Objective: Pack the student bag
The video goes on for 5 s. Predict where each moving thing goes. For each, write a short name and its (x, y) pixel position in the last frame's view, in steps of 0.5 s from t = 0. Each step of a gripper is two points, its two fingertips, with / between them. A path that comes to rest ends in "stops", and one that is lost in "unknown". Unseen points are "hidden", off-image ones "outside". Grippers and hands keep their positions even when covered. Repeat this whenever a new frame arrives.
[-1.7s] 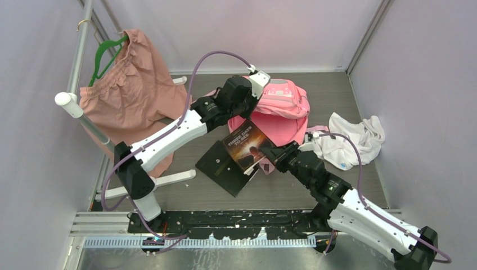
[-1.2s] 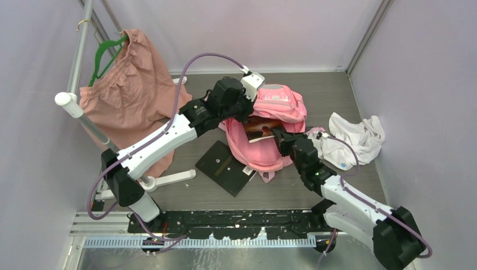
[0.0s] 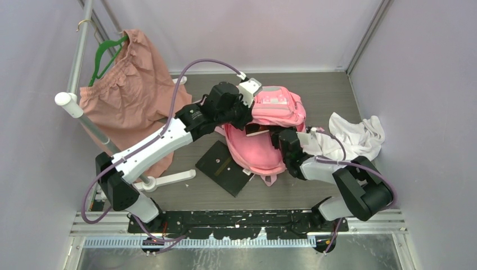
black book with gold emblem: (227, 168) (227, 168) (227, 168) (227, 168) (227, 168) (230, 169) (230, 175) (226, 181) stops
pink backpack: (264, 129) (263, 129) (262, 129) (262, 123) (262, 117) (262, 117) (261, 115) stops
robot's left gripper: (252, 118)/(252, 118) (242, 111)/(255, 120) (202, 134)/(219, 138) (193, 150)/(209, 151) (199, 156)/(213, 157) (208, 159)/(221, 159) (212, 157)/(225, 157) (209, 147)/(222, 147) (199, 186)/(210, 183) (206, 187)/(214, 183) (205, 189)/(214, 186)
robot's right gripper: (271, 125)/(271, 127) (279, 125)/(285, 139) (293, 150)/(299, 155) (254, 175)/(259, 175) (257, 154)/(264, 155) (250, 168)/(266, 170) (242, 170)/(257, 171) (235, 186)/(248, 186) (234, 175)/(248, 179) (227, 172)/(241, 176) (224, 163)/(234, 168)

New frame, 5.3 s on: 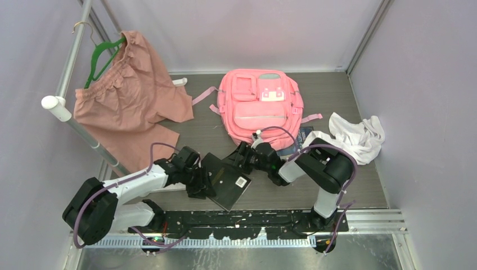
black book with gold emblem: (223, 181) (224, 189) (218, 192) (217, 192) (216, 195) (211, 196) (211, 196) (215, 195) (218, 195) (227, 195) (232, 193)
white clothes rack: (100, 124) (100, 124) (91, 127) stops
robot's left gripper: (206, 197)/(215, 193) (206, 199)/(216, 196) (199, 208)/(209, 205) (201, 205)/(210, 203) (214, 186)/(222, 185) (208, 176)/(218, 176) (192, 177)/(203, 174) (187, 188)/(200, 184) (193, 191)/(205, 188) (215, 187)/(221, 185) (216, 180)/(223, 179)
robot's right gripper: (221, 162)/(229, 167) (223, 178)/(235, 179) (215, 172)/(222, 177) (218, 177)/(227, 179) (216, 183)/(227, 181) (217, 193)/(229, 190) (229, 187)/(245, 187) (231, 189)/(239, 191) (229, 188)/(237, 191) (243, 194)/(252, 198) (237, 197)/(246, 201)

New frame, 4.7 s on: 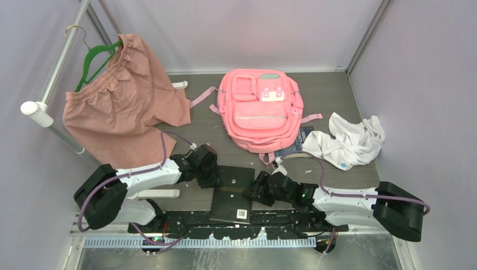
black book with gold emblem: (233, 195) (231, 192) (239, 184) (241, 185) (240, 184) (237, 182) (236, 182) (238, 183) (243, 186) (242, 176) (247, 177)
robot's left gripper: (216, 187)/(222, 185) (221, 175)/(227, 173) (222, 177)/(228, 176) (212, 186)/(219, 184) (221, 188)/(227, 187) (222, 188)/(223, 187) (221, 189)/(221, 188) (221, 188)/(222, 188) (227, 186)/(228, 185) (226, 170)/(233, 170) (221, 168)/(229, 168)
robot's right gripper: (243, 194)/(252, 199) (235, 201)/(243, 204) (250, 182)/(258, 186) (256, 180)/(266, 187) (252, 180)/(261, 186) (248, 176)/(257, 182) (245, 176)/(253, 180) (244, 174)/(251, 179) (237, 190)/(242, 195) (239, 177)/(244, 179) (247, 181)/(251, 182)

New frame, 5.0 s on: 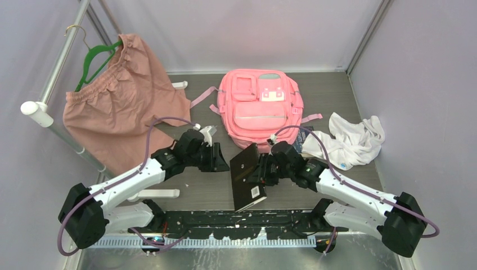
black book with gold emblem: (247, 177) (245, 176) (244, 175) (245, 174) (240, 181) (236, 188) (234, 190) (233, 184) (232, 169) (230, 160) (248, 159)
robot's left gripper: (221, 168)/(228, 168) (218, 180)/(224, 179) (225, 181)/(231, 179) (219, 171)/(226, 171) (219, 145)/(229, 154) (223, 155)/(225, 159) (227, 163)/(227, 164) (227, 153)/(227, 154) (221, 137)/(221, 138) (219, 134)/(219, 134) (215, 131)/(219, 129)
robot's right gripper: (247, 181)/(251, 182) (247, 180)/(250, 181) (243, 178)/(247, 179) (248, 179)/(252, 179) (245, 181)/(247, 180) (248, 192)/(249, 190) (245, 193)/(246, 191) (244, 191)/(252, 181) (246, 179)/(255, 174) (244, 161)/(249, 160) (254, 156)/(256, 155)

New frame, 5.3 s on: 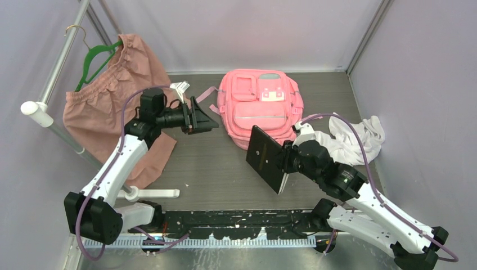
black book with gold emblem: (268, 159) (253, 151) (237, 144) (222, 137) (221, 138) (221, 139) (223, 137) (224, 132) (224, 130) (222, 127) (229, 130)
robot's left gripper: (211, 128)/(218, 124) (216, 137)/(227, 122) (209, 133)/(221, 116) (210, 142)/(221, 125) (215, 136)/(217, 133) (212, 132)/(214, 130) (211, 128)/(213, 126) (212, 123)/(213, 121) (212, 124)/(212, 122) (210, 121)/(211, 119) (209, 121)/(211, 117)
robot's right gripper: (272, 158)/(276, 157) (258, 157)/(262, 154) (239, 154)/(243, 150) (227, 150)/(230, 146) (223, 153)/(229, 146) (226, 171)/(246, 151) (268, 151)/(285, 149) (237, 152)/(248, 154) (234, 143)/(240, 148) (234, 133)/(234, 136) (235, 131)/(234, 133)

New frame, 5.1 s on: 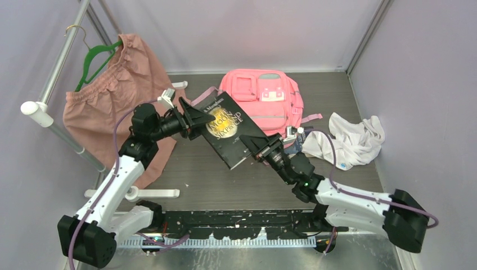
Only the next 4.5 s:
black book with gold emblem: (231, 131) (278, 142) (316, 155) (340, 155) (346, 158) (348, 158) (317, 156) (274, 157) (265, 143) (263, 120)
pink backpack: (260, 110) (260, 110) (260, 110) (260, 110) (260, 110) (260, 109) (258, 107) (258, 108) (257, 114) (255, 120)
robot's left gripper: (210, 127)/(214, 116) (212, 122)/(227, 119) (223, 130)/(244, 141) (238, 138)/(250, 153) (251, 130)/(260, 141) (251, 129)/(258, 138) (252, 127)/(252, 127) (252, 103)/(253, 104) stops
robot's right gripper: (241, 135)/(241, 137) (288, 148)/(290, 150) (316, 159)/(319, 162) (343, 159)/(347, 162) (346, 162)/(350, 165) (351, 164)/(354, 168) (323, 155)/(326, 158) (279, 158)/(283, 159) (268, 147)/(270, 150) (271, 123)/(272, 127)

